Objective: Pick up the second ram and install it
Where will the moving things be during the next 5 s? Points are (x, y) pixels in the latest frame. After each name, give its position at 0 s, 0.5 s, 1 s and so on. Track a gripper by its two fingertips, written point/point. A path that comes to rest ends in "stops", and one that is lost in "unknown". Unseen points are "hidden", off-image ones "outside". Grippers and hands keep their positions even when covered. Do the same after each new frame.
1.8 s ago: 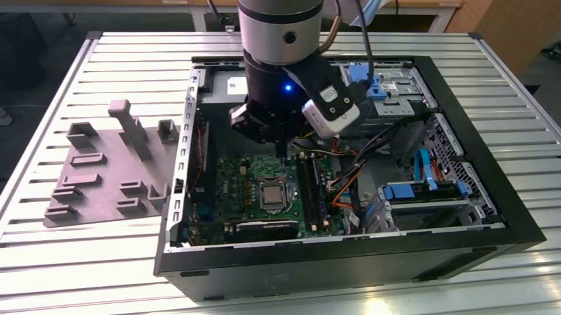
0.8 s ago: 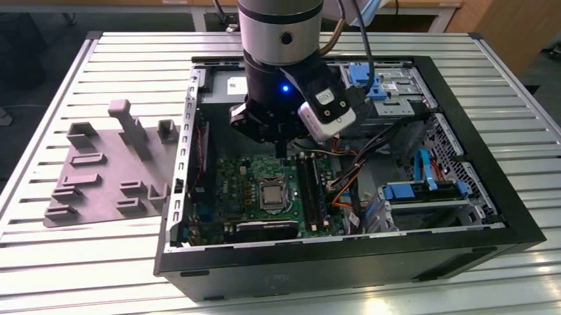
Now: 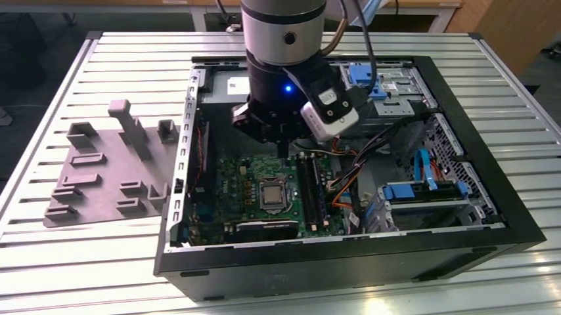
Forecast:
gripper: (284, 157)/(283, 157) (287, 157)/(286, 157) (289, 157)/(288, 157) (291, 157)/(290, 157) (292, 157)/(291, 157) (293, 157)/(291, 157) (294, 157)/(293, 157) (296, 157)/(295, 157) stops

